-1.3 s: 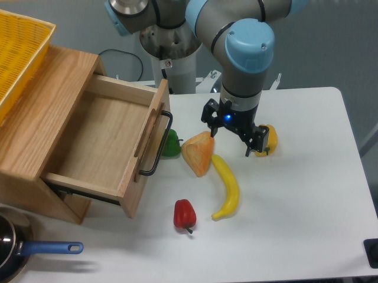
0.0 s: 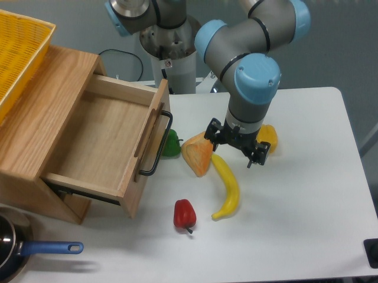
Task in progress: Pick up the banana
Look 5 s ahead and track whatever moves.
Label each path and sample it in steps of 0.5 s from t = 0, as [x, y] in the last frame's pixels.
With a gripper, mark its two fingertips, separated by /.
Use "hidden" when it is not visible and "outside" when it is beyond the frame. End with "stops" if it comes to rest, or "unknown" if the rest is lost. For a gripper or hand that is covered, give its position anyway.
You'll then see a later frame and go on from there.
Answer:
gripper: [248, 164]/[216, 149] [251, 174]/[218, 164] [253, 179]/[220, 170] [253, 187]/[222, 178] [256, 197]/[225, 188] [254, 204]/[223, 194] [251, 205]/[222, 196] [250, 205]/[221, 195] [248, 204]/[222, 196] [245, 204]/[226, 198] [242, 203]/[229, 199]

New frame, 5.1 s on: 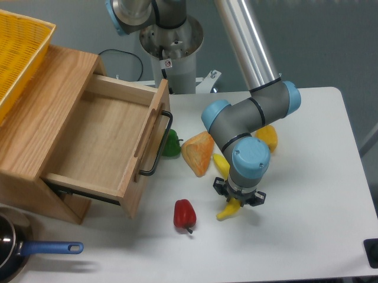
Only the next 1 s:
yellow banana: [234, 186] [237, 182] [240, 177]
gripper: [240, 203]/[229, 199] [250, 208]/[239, 205] [247, 195]/[236, 190]

